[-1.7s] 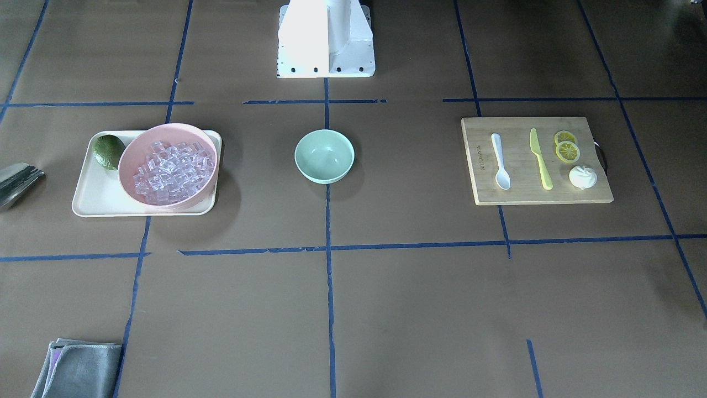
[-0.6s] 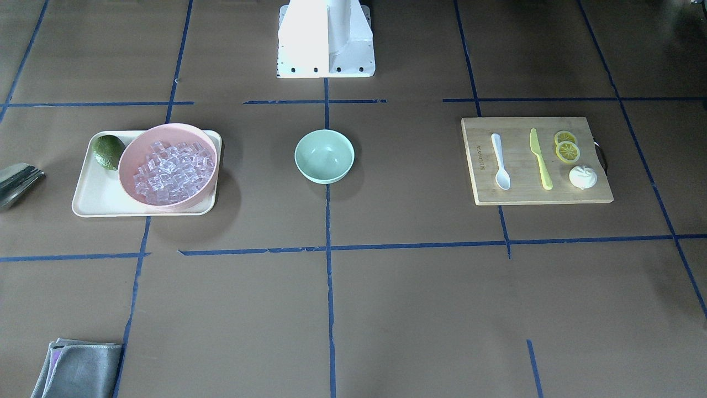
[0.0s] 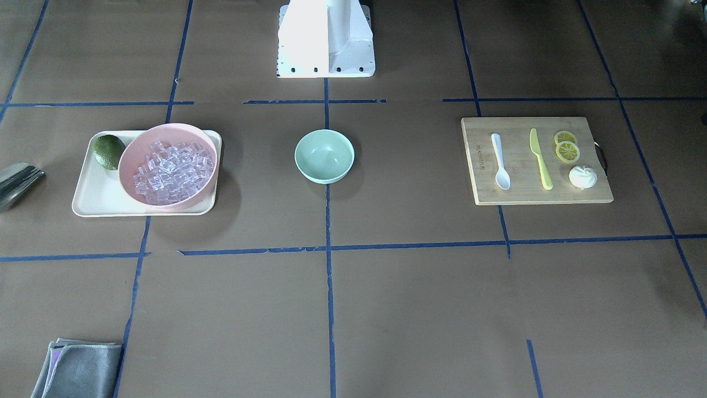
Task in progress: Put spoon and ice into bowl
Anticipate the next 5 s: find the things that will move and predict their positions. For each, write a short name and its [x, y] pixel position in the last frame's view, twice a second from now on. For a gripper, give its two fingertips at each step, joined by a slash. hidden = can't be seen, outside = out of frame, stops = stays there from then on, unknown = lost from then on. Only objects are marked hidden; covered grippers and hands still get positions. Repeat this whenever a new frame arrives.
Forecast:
white plastic spoon: [500, 164] [500, 164] [500, 164] [500, 164] [500, 164] [500, 164] [499, 164] [492, 164] [484, 164] [472, 164] [415, 156]
robot's left gripper: outside outside/[689, 146] [631, 158]/[592, 155] [557, 161]/[520, 161] [527, 159]/[491, 157] [512, 158]/[480, 156] [512, 159]/[482, 157] [501, 160]/[492, 159] [498, 159]/[491, 158] [452, 162]/[444, 160] [383, 149]/[376, 146]

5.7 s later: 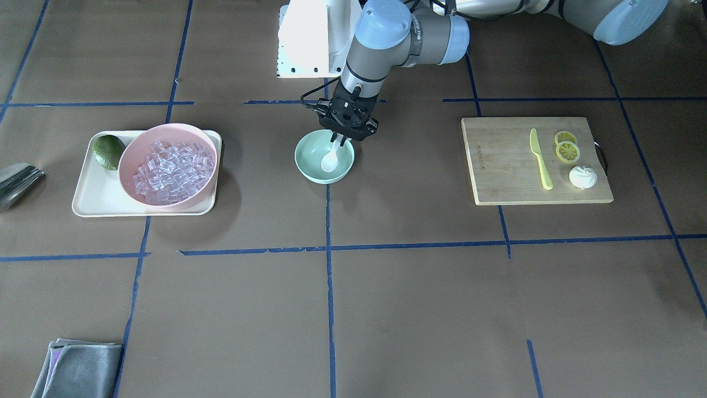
robot's left gripper: [339, 145]/[332, 142] [335, 147]/[321, 141] [353, 150]/[317, 137] [424, 158]/[385, 144] [570, 171]/[524, 155] [699, 144]/[652, 141] outside outside/[704, 114] outside/[702, 111] stops
robot's right gripper: outside outside outside outside outside outside [34, 169]/outside [131, 161]/[83, 170] [178, 159]/[137, 155] [182, 161]/[145, 153] [180, 166]/[145, 158]

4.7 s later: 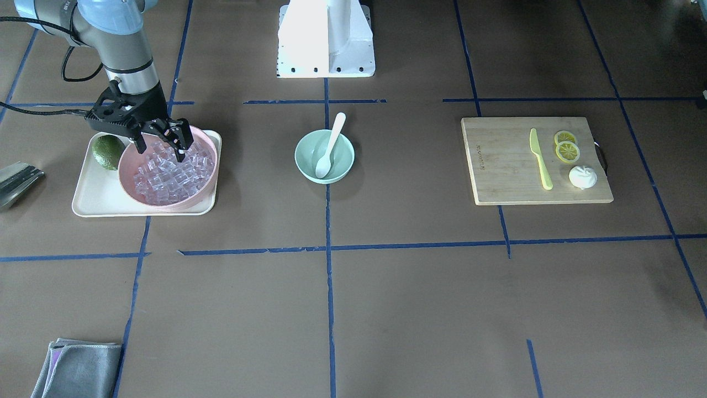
clear ice cube: [165, 167] [165, 167] [165, 167] [165, 167] [165, 167] [170, 165] [191, 159] [222, 160] [261, 164] [299, 168] [317, 170]
robot's right gripper: [179, 163]/[143, 155] [181, 167]/[148, 159] [178, 169]/[148, 163] [178, 172]/[149, 165] [179, 172]/[152, 167] [172, 172]/[161, 170] [201, 164]/[189, 162] [276, 144]/[264, 142] [324, 165]/[313, 163] [325, 166]/[314, 164] [340, 162]/[308, 157]

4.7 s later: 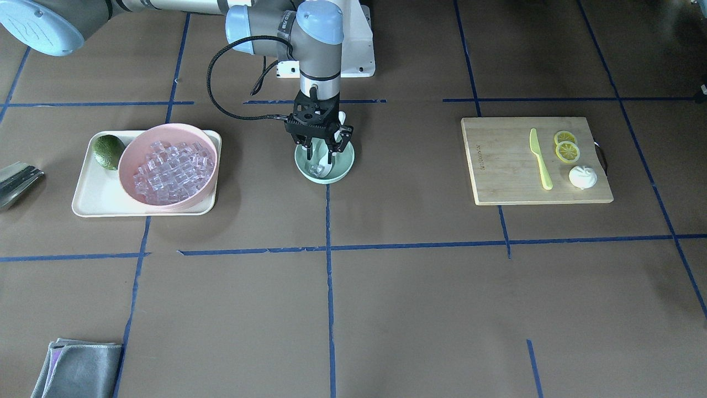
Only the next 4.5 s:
robot's left gripper: outside/[699, 102] outside/[699, 102] outside/[699, 101] outside outside stops
robot's right gripper: [329, 165]/[312, 162] [341, 164]/[303, 159] [300, 178]/[253, 175] [179, 199]/[122, 205] [11, 188]/outside outside outside stops

